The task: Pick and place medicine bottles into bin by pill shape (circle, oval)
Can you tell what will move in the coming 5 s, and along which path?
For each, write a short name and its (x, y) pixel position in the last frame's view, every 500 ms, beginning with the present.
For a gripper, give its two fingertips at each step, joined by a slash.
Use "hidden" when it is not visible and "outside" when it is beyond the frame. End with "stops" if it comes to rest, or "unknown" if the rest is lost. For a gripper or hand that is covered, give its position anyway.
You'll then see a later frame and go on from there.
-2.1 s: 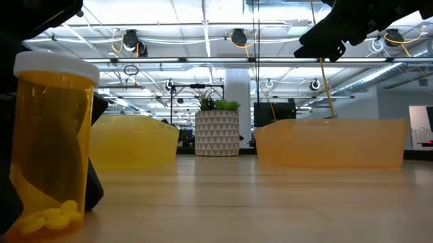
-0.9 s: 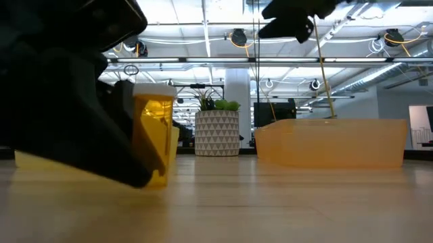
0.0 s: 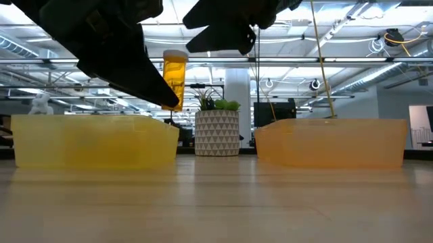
amber pill bottle with white cap: (174, 80) (176, 78) (178, 78) (208, 72) (239, 67) (273, 85) (298, 117) hidden hidden hidden hidden
robot's left gripper: (177, 107)/(178, 105) (179, 104)/(181, 102) (181, 104)/(183, 101) (181, 103)/(184, 99) (178, 103)/(189, 89) (182, 101)/(193, 87) (184, 99)/(195, 84) (183, 99)/(194, 84) (183, 99)/(194, 85) stops
robot's right gripper: (187, 26)/(191, 49) (174, 38)/(178, 58) (171, 48)/(176, 64) (173, 50)/(175, 60) (213, 28)/(211, 40) (275, 64)/(274, 69) (293, 111)/(294, 113) (292, 129)/(293, 130) (289, 122)/(291, 125) (307, 79)/(302, 90) (370, 11)/(341, 42)

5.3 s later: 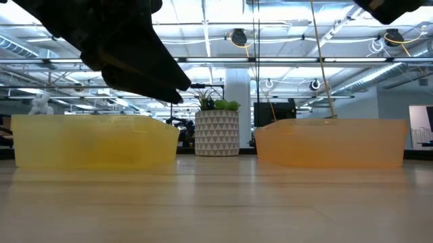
amber pill bottle with white cap: hidden hidden hidden hidden hidden hidden hidden hidden (408, 57) (340, 57) (336, 107)
robot's left gripper: (181, 101)/(190, 88) (202, 113)/(204, 105) (207, 109)/(208, 102) stops
robot's right gripper: outside/(394, 3) outside outside outside outside outside outside outside (423, 5)/(388, 27) (337, 30)/(328, 36) (332, 95)/(329, 94)

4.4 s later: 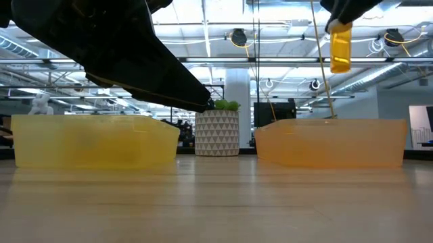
amber pill bottle with white cap: (340, 47) (336, 97) hidden hidden hidden hidden hidden hidden hidden hidden hidden
robot's left gripper: (208, 108)/(210, 100) (208, 108)/(210, 99) (208, 107)/(210, 99) (209, 106)/(211, 97) (214, 100)/(218, 91) (201, 16)/(204, 4) (170, 30)/(170, 27) (139, 30)/(138, 27) (131, 50)/(130, 49) (130, 52)/(129, 51) (123, 37)/(123, 37)
robot's right gripper: (343, 18)/(332, 28) (335, 86)/(331, 86) (337, 119)/(334, 118) (338, 122)/(335, 121) (331, 106)/(327, 107) (316, 56)/(312, 58) (325, 54)/(324, 54) (324, 65)/(324, 65) (328, 75)/(328, 75) (332, 80)/(332, 80) (338, 75)/(338, 75)

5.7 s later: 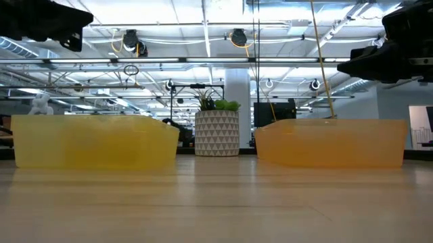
robot's left gripper: (91, 16)/(91, 16) (77, 13)/(77, 13) (74, 17)/(74, 16) (75, 19)/(74, 19) (75, 23)/(74, 22) (71, 14)/(71, 14) (83, 35)/(82, 35) (81, 35)/(81, 35) (80, 38)/(79, 38) (89, 46)/(89, 46) (89, 48)/(89, 48)
robot's right gripper: (341, 67)/(341, 67) (342, 66)/(342, 66) (346, 54)/(346, 54) stops

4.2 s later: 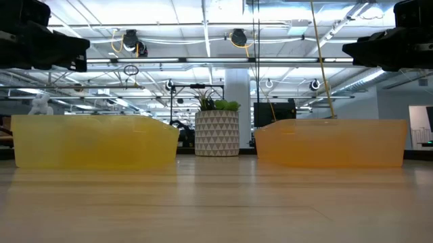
robot's left gripper: (85, 43)/(85, 43) (88, 46)/(88, 46) (92, 50)/(91, 50) (96, 52)/(95, 52) stops

